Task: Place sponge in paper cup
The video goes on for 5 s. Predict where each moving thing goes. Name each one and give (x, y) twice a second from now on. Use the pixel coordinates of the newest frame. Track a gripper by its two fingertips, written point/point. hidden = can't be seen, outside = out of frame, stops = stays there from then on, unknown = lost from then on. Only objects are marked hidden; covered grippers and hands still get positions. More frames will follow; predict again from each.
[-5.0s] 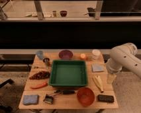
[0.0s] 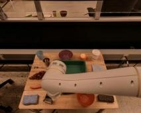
robot's right gripper: (54, 100)/(49, 90) (52, 102)/(45, 90) (51, 100)/(46, 92) (50, 100)/(43, 89) (48, 100)/(39, 86) (38, 105)/(29, 91) (37, 104)/(28, 90) (36, 104)/(30, 90) (34, 107)/(28, 92) stops

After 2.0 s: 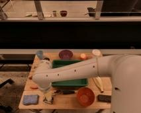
blue sponge: (31, 100) (31, 100) (31, 100) (31, 100) (31, 100) (31, 100) (31, 100) (31, 99) (31, 99) (31, 100) (29, 97)
robot's right gripper: (48, 100)/(39, 86) (38, 105)/(29, 91) (37, 104)/(28, 90) (36, 104)/(30, 90) (34, 107)/(28, 92) (35, 106)/(29, 92) (35, 106)/(29, 92) (35, 106)/(29, 92) (35, 102)/(32, 96) (34, 99)/(34, 98) (32, 96)/(32, 95)

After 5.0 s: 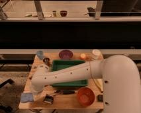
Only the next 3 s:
blue sponge: (29, 97) (36, 92) (42, 86) (49, 80) (55, 75) (62, 69) (69, 63)
robot's right gripper: (32, 96)/(32, 95) (37, 85)/(36, 84) (53, 68)/(53, 67) (62, 65)/(61, 64) (63, 64)/(63, 63) (67, 63)/(67, 62) (73, 63)/(72, 62)

